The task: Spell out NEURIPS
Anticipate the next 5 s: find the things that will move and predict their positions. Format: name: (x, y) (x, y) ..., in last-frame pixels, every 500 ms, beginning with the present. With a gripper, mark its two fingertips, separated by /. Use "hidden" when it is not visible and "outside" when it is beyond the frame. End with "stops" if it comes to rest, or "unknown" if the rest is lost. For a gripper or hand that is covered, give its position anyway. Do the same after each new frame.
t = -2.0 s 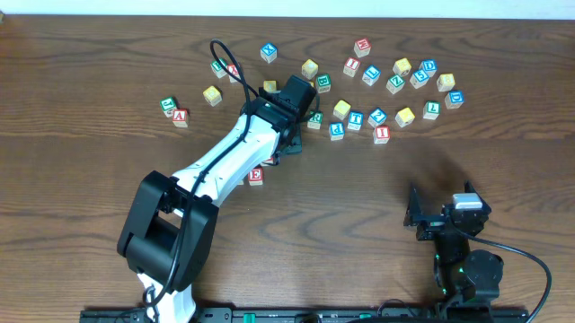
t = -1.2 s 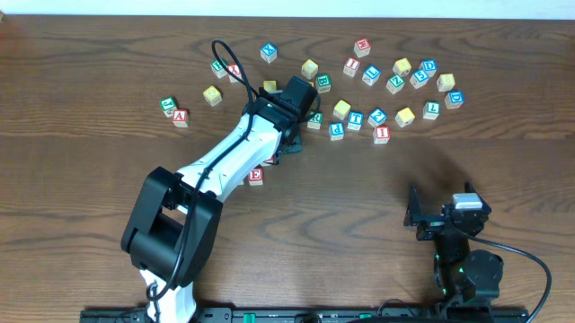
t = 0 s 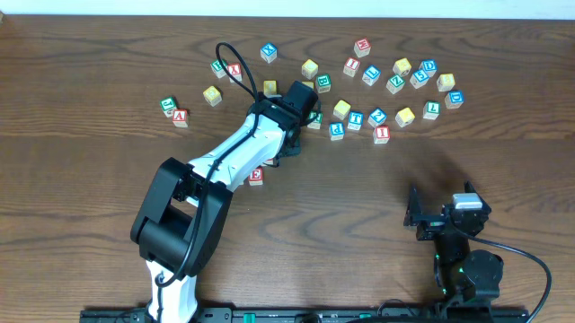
robot's left gripper: (259, 146)/(281, 144) (255, 149)/(277, 146) (254, 152)/(275, 150) (257, 153)/(277, 151) (252, 156)/(272, 153) (258, 155)/(271, 154) (259, 155)/(270, 154) (261, 149)/(272, 148) (261, 145)/(272, 144) (290, 163)/(301, 164) (283, 175)/(294, 176)

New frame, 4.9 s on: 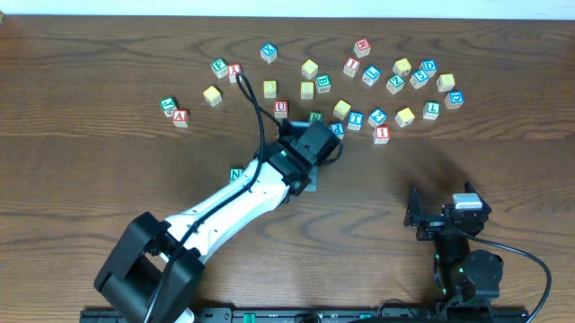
robot's left gripper: (286, 170)/(297, 172) (280, 169)/(291, 169) (273, 169)/(284, 169) (268, 170)/(279, 170) (268, 172)/(278, 172) stops

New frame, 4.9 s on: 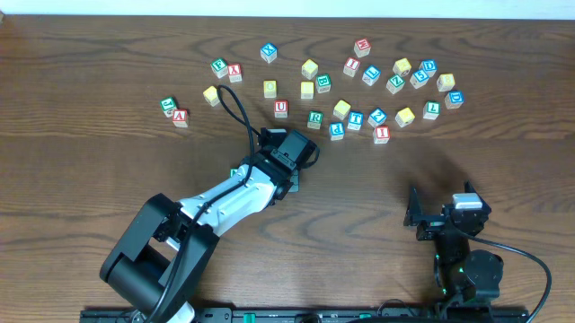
robot's left gripper: (265, 173)/(281, 173) (265, 171)/(282, 171) (267, 157)/(285, 157) (259, 146)/(279, 147) (257, 149)/(276, 150) (248, 136)/(272, 136) (239, 124)/(263, 123) (261, 111)/(284, 111) (266, 109)/(288, 111) (274, 103)/(295, 107) (280, 104)/(301, 108)

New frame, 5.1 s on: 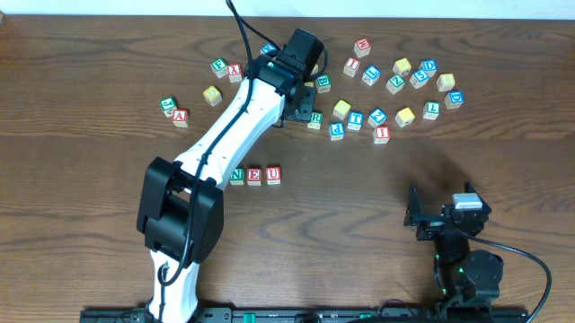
robot's left gripper: (280, 104)/(304, 109) (298, 104)/(324, 111) (297, 116)/(322, 122) (301, 109)/(325, 116) (308, 111)/(330, 117) (309, 114)/(330, 120) (303, 111)/(322, 116) stops

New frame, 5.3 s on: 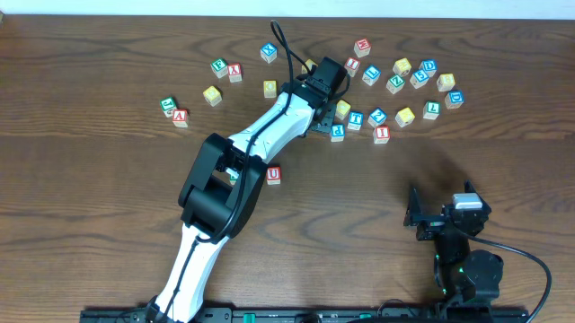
robot's left gripper: (306, 115)/(319, 118) (307, 115)/(318, 118) (306, 117)/(316, 119) (314, 113)/(323, 116) (303, 116)/(314, 119) (317, 143)/(328, 145) (320, 155)/(331, 157) (311, 160)/(322, 162) (307, 161)/(317, 163) (301, 163)/(311, 164) (297, 166)/(307, 167)

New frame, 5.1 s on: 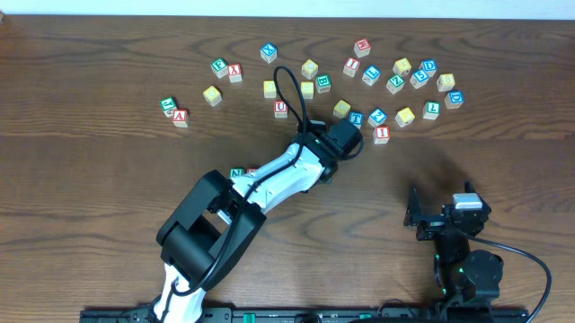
robot's left gripper: (297, 165)/(307, 166) (295, 165)/(305, 166) (289, 169)/(299, 170) (286, 172)/(297, 173) (287, 172)/(297, 173) (285, 173)/(299, 174) (283, 174)/(302, 174) (285, 168)/(303, 169) (283, 159)/(301, 161) (284, 140)/(303, 141) (264, 132)/(285, 134)

